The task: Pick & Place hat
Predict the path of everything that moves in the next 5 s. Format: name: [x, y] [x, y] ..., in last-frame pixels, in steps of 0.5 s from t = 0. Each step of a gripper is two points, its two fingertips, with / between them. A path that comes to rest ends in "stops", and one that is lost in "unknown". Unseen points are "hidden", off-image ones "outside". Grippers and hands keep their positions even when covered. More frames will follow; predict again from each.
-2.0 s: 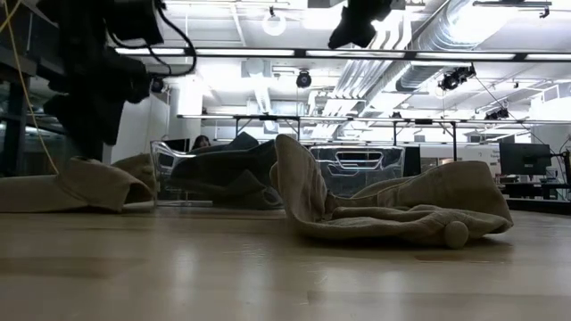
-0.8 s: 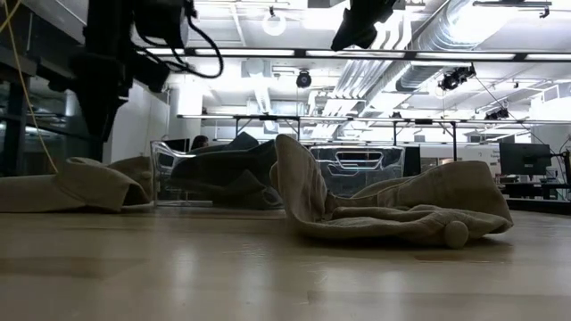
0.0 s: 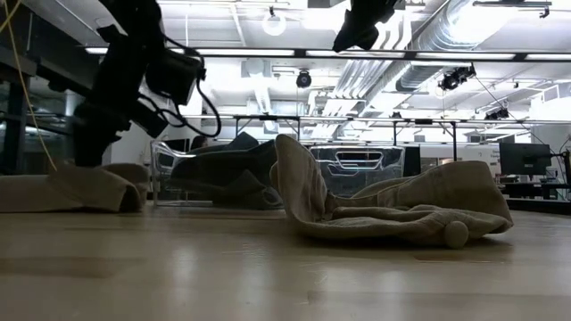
beige baseball cap: [73, 189] [71, 193] [70, 192] [70, 188] [71, 163] [82, 132] [95, 114] [103, 105] [112, 100] [116, 100] [119, 99]
clear plastic bin: [221, 175] [218, 174] [213, 173] stops
dark grey caps: [228, 174] [226, 174] [218, 174] [212, 174] stops
robot's left gripper: [86, 169]/[82, 175] [85, 190]/[82, 196] [78, 196]/[76, 199] [86, 182]/[86, 182] [87, 151]/[87, 151] [95, 121]/[95, 121] [133, 99]/[133, 99] [137, 97]/[137, 97] [143, 97]/[143, 97] [150, 98]/[150, 98] [151, 97]/[151, 97]
robot's right gripper: [337, 45]/[336, 50] [337, 45]/[335, 50] [340, 47]/[338, 52] [340, 48]/[339, 52] [340, 47]/[339, 52] [348, 32]/[347, 36] [358, 26]/[356, 31] outside [251, 49]/[242, 41] [177, 69]/[178, 52] [167, 78]/[171, 60]

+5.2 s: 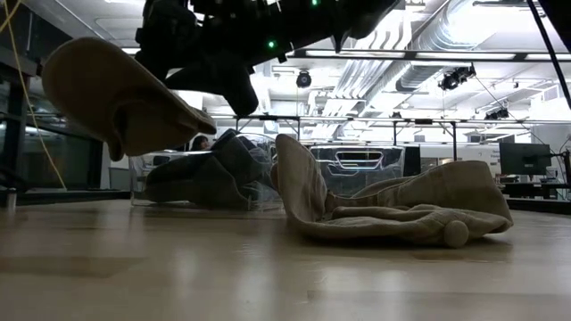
beige baseball cap: [120, 98] [122, 98] [126, 95] [132, 116] [169, 94] [226, 49] [285, 26] [306, 35] [327, 45] [347, 71] [346, 105]
robot's left gripper: [154, 97]/[154, 97] [156, 97]/[156, 97] [156, 97]/[156, 97] [157, 97]/[157, 97] [176, 74]/[176, 73] [184, 1]/outside outside [180, 14]/outside [149, 1]/outside [139, 7]/outside outside
robot's right gripper: [169, 82]/[172, 63] [163, 87]/[165, 66] [161, 73]/[164, 60] [168, 61]/[168, 61] [189, 50]/[189, 50] outside outside outside [354, 6]/[355, 6] [374, 43]/[375, 43] [368, 82]/[368, 82]

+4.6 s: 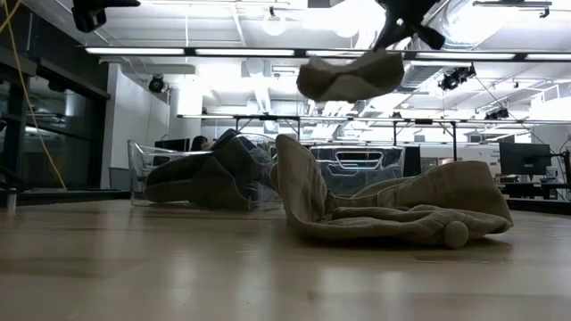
beige baseball cap: [351, 77] [344, 112] [344, 141] [352, 163] [353, 183] stops
robot's right gripper: [374, 49]/[374, 49] [366, 88]/[367, 88] [364, 119]/[365, 119] [370, 138]/[370, 138] [365, 155]/[365, 155] [365, 158]/[366, 159] [361, 158]/[366, 159] [349, 147]/[362, 152] [354, 105]/[367, 113] [379, 66]/[392, 77] [391, 47]/[402, 60]

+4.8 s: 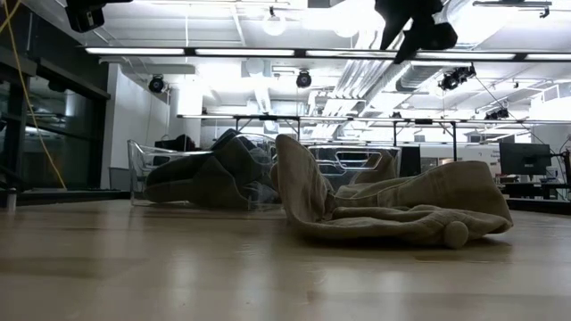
beige baseball cap: [391, 200] [391, 200] [391, 200] [391, 200] [390, 200] [389, 200] [387, 200] [386, 200] [385, 200] [403, 204] [374, 186]
robot's right gripper: [385, 51]/[396, 64] [409, 47]/[421, 60] [448, 95]/[459, 111] [444, 136]/[456, 158] [432, 154]/[442, 176] [425, 157]/[428, 176] [431, 178]/[431, 194] [432, 168]/[430, 190] [424, 171]/[424, 190] [428, 178]/[429, 182] [405, 154]/[406, 157]

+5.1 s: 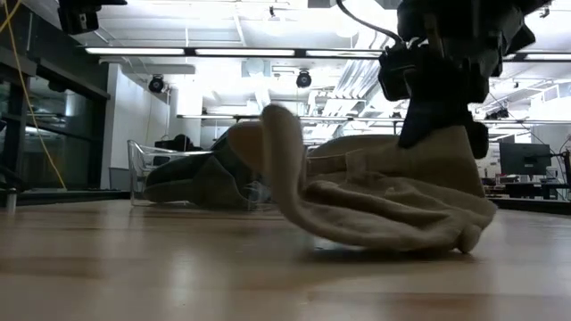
beige baseball cap: [368, 183] [360, 137] [375, 83] [379, 80] [360, 86] [339, 107] [336, 143] [347, 162] [351, 169] stops
robot's right gripper: [403, 148]/[404, 151] [393, 103]/[394, 106] [407, 56]/[408, 58] [410, 54]/[411, 56] [393, 64]/[394, 65] [369, 86]/[370, 87] [364, 125]/[365, 126] [375, 148]/[376, 149] [379, 157]/[381, 158] [371, 153]/[378, 156] [372, 134]/[378, 139]

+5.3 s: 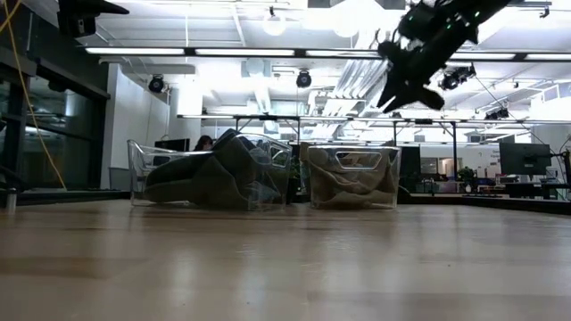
robot's left gripper: [127, 11]/outside [118, 27]/outside [110, 2]/outside [136, 28]/[136, 28] [140, 48]/[140, 48] [155, 66]/[155, 66] [156, 69]/[156, 69] [156, 79]/[156, 79] [155, 94]/[155, 94] stops
robot's right gripper: [377, 108]/[382, 112] [399, 72]/[399, 72] [401, 67]/[401, 67] [419, 53]/[419, 53] [431, 62]/[431, 62] [439, 50]/[439, 50] [434, 66]/[434, 66] [434, 72]/[434, 72] [433, 83]/[433, 83] stops

